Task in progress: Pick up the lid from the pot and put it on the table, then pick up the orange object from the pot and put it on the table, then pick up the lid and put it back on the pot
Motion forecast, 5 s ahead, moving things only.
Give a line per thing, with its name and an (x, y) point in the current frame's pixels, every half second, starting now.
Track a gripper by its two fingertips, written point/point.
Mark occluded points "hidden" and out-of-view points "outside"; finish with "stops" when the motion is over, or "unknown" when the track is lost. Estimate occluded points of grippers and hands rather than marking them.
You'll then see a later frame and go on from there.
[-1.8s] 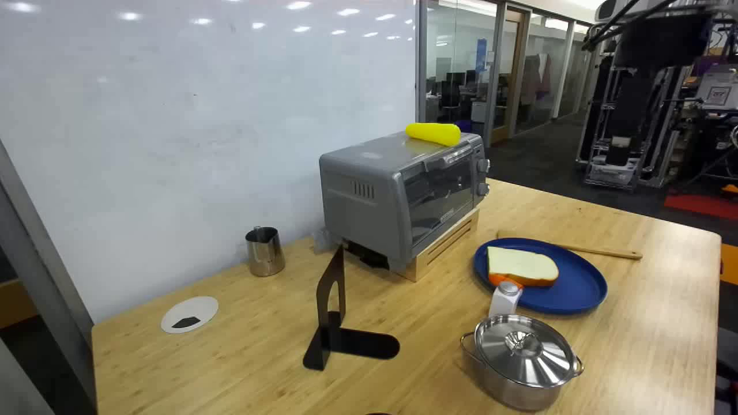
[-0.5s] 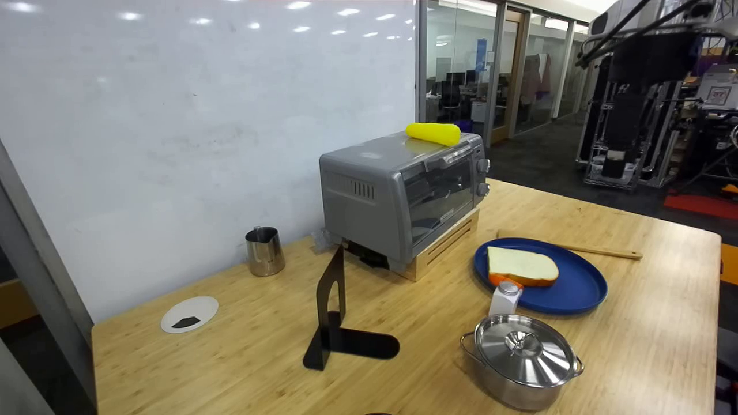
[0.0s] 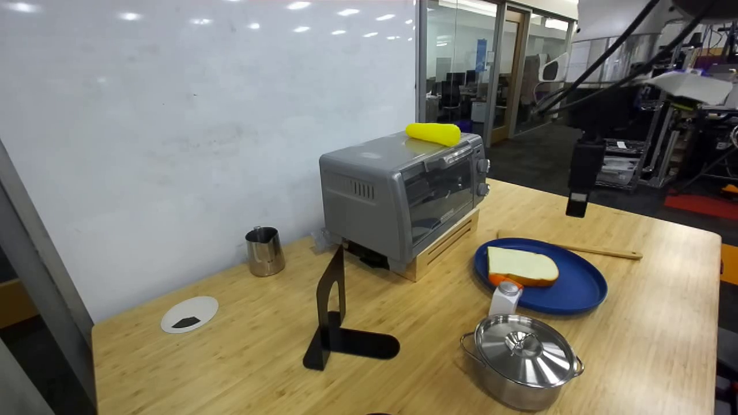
steel pot lid: (524, 349) (524, 349) (524, 349) (524, 349) (524, 349) (524, 349) (524, 349) (523, 349) (521, 348) (522, 348) (529, 317)
gripper: (577, 194)/(574, 215) (543, 237)/(564, 268) (529, 276)/(576, 310) (525, 297)/(589, 328) (504, 293)/(572, 315) (485, 296)/(550, 325) (492, 304)/(555, 340) (496, 318)/(559, 357) (506, 332)/(543, 356) (521, 344)/(524, 346) (518, 327)/(520, 328)

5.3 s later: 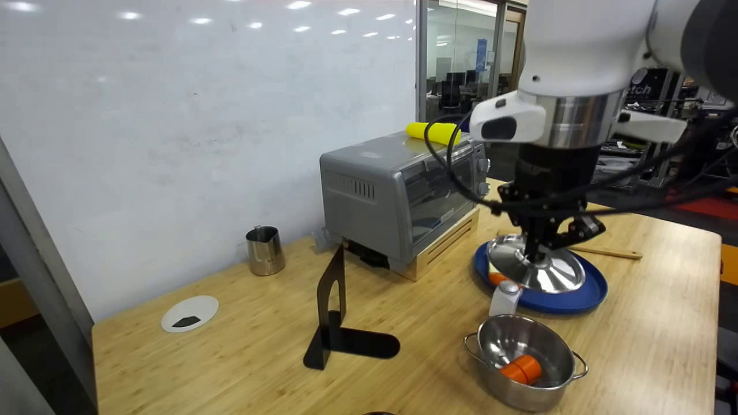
steel pot lid: (535, 263) (553, 231) (570, 199) (582, 177) (571, 197) (570, 215) (568, 229) stops
gripper: (530, 260)/(531, 261) (567, 181)/(567, 182) (596, 164)/(597, 164) (582, 173)/(582, 174) (571, 198)/(570, 198) (568, 219)/(568, 219) (570, 227)/(569, 227) (569, 226)/(565, 228) (563, 196)/(550, 204) (527, 174)/(522, 191) (487, 226)/(506, 261)

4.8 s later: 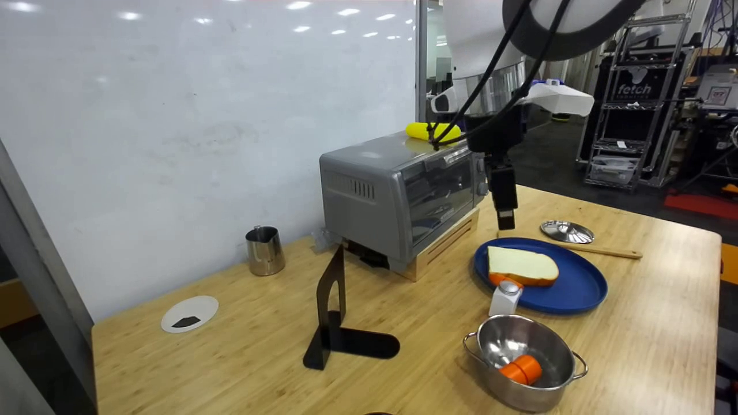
gripper: (498, 199)/(506, 225) (483, 258)/(526, 301) (514, 284)/(588, 320) (529, 292)/(608, 325) (529, 292)/(608, 325) (529, 292)/(607, 326) (512, 293)/(584, 328) (501, 311)/(568, 349) (507, 329)/(555, 358) (505, 333)/(553, 363) (507, 342)/(552, 370)

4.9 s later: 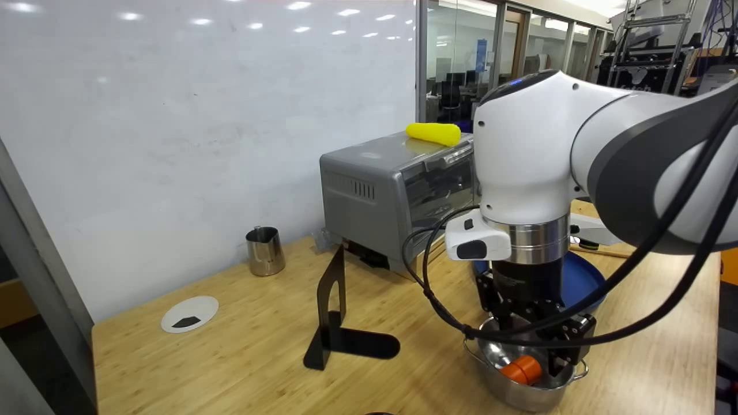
orange toy carrot piece: (520, 372) (520, 372) (518, 369) (517, 377) (506, 371) (516, 318) (525, 266) (540, 217) (572, 193) (560, 210) (542, 229)
steel pot with two handles: (525, 363) (525, 363) (522, 362) (521, 368) (518, 370) (515, 371) stops
gripper: (506, 340)/(552, 369) (508, 349)/(549, 375) (503, 357)/(547, 383) (511, 374)/(536, 388) (499, 366)/(523, 382) (481, 329)/(506, 347) (491, 283)/(514, 300) (538, 213)/(554, 226) (579, 196)/(587, 205) (571, 208)/(570, 215) (550, 241)/(545, 246)

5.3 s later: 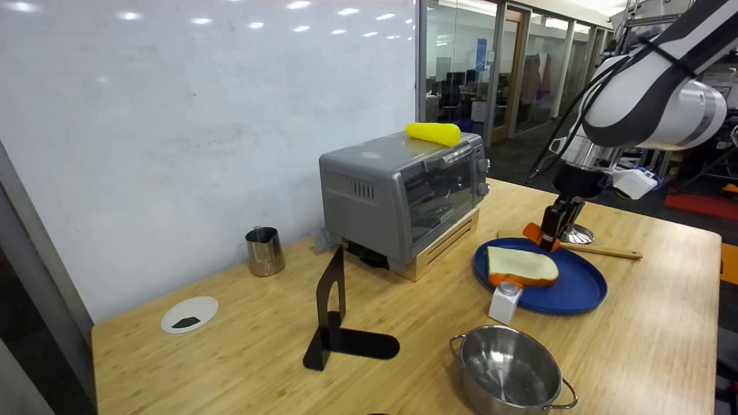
orange toy carrot piece: (541, 236) (559, 243) (583, 244) (580, 241) (573, 245) (571, 259) stops
gripper: (551, 245)/(545, 250) (571, 252)/(564, 255) (598, 252)/(588, 256) (592, 248)/(582, 252) (586, 252)/(577, 257) (588, 254)/(575, 261) (583, 238)/(565, 252) (597, 221)/(587, 234) (620, 214)/(609, 226) (624, 209)/(611, 219) (623, 209)/(610, 218)

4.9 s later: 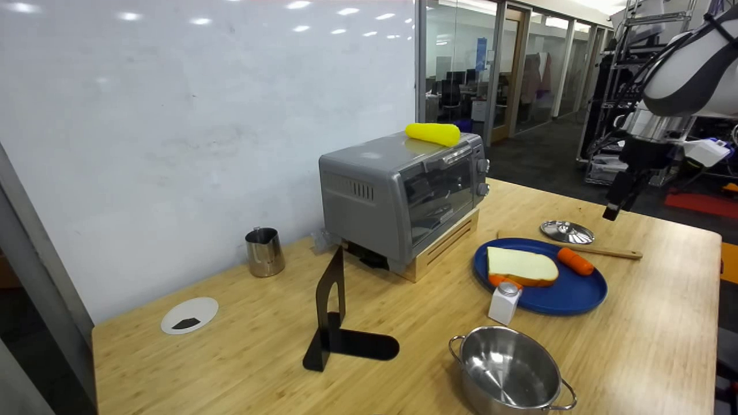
steel pot lid: (566, 232) (566, 232) (566, 232) (566, 232) (566, 232) (566, 232) (566, 232) (566, 232) (567, 232) (568, 231) (570, 216)
gripper: (623, 209)/(610, 218) (623, 209)/(610, 219) (627, 211)/(613, 220) (625, 208)/(608, 216) (604, 206)/(588, 215) (592, 211)/(575, 220) (583, 217)/(566, 226) (580, 221)/(566, 229) (577, 226)/(571, 229) (575, 227)/(575, 227) (577, 213)/(576, 214)

